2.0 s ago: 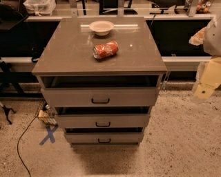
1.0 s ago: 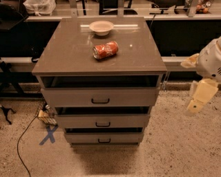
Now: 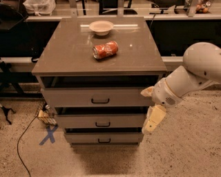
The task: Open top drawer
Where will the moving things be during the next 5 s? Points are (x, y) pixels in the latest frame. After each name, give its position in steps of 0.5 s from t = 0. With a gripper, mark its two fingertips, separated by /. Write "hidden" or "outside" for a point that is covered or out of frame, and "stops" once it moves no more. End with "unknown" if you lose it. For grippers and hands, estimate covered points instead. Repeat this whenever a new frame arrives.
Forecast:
robot gripper: (141, 93)/(145, 133) (138, 90)/(141, 130) (129, 82)/(129, 122) (128, 82)/(128, 123) (128, 82)/(128, 121) (129, 81)/(128, 119) (131, 80)/(127, 115) (127, 83)/(124, 109) (128, 88)/(125, 101) (128, 90)/(127, 99) (128, 90)/(127, 99)

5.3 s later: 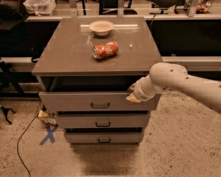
gray drawer with black handle: (100, 94) (100, 94) (100, 94) (100, 94) (100, 94) (100, 94) (100, 95) (100, 96) (100, 98) stops
robot gripper: (128, 90)/(127, 99) (128, 90)/(127, 101) (128, 90)/(126, 107) (130, 83)/(127, 116) (128, 81)/(127, 118) (125, 85)/(125, 114) (126, 90)/(126, 107) (128, 93)/(128, 102) (129, 96)/(129, 104) (130, 98)/(130, 106) (131, 95)/(132, 110)

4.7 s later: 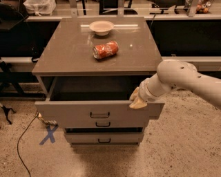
gray drawer with black handle: (99, 99) (100, 99) (100, 99) (100, 99) (100, 99) (99, 100) (99, 104) (99, 108) (99, 110) (98, 112) (98, 112)
robot gripper: (130, 99)/(130, 106) (131, 93)/(132, 112) (132, 86)/(134, 117) (133, 84)/(136, 119) (134, 91)/(136, 117) (135, 97)/(136, 115) (137, 109)/(139, 120) (140, 116)/(141, 128) (142, 120)/(143, 132) (144, 124)/(145, 136) (144, 125)/(146, 138)

